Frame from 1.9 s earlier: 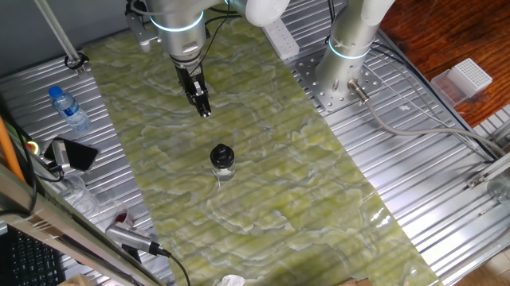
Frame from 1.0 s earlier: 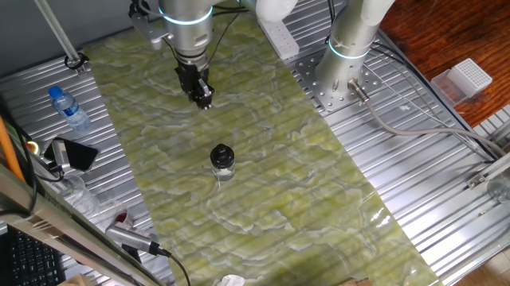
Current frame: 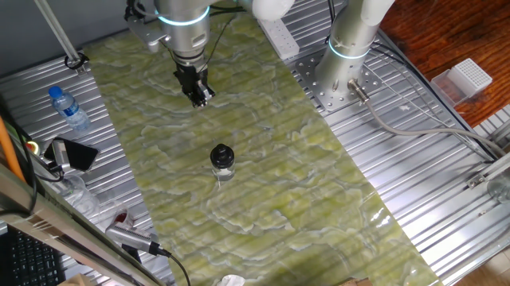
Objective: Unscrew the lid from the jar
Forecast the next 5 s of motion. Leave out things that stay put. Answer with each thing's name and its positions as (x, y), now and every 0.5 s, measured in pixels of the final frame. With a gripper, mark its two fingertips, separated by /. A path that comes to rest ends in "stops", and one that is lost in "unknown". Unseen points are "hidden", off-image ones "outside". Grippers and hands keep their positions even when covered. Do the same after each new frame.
gripper: (197, 107)/(197, 107) (203, 118)/(198, 112) (208, 126)/(200, 116) (215, 138)/(208, 131) (221, 146)/(212, 137) (223, 151)/(209, 138) (224, 156)/(209, 143) (224, 160)/(210, 146) (223, 159)/(212, 148) (222, 154)/(217, 149) (221, 155)/(216, 150)

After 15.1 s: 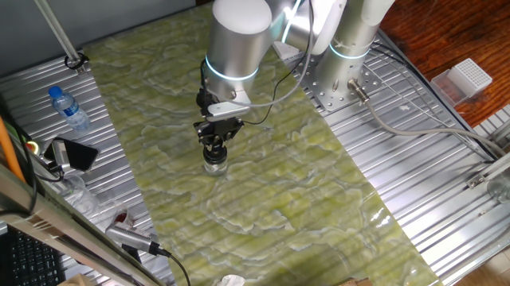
gripper: (219, 145)/(211, 147) (219, 146)/(210, 148) (219, 146)/(210, 147) (220, 146)/(209, 148) (230, 143)/(199, 147) (233, 146)/(197, 143) (230, 152)/(201, 139) (226, 157)/(204, 135) (223, 162)/(208, 140) (226, 164)/(206, 139) (227, 160)/(211, 141)

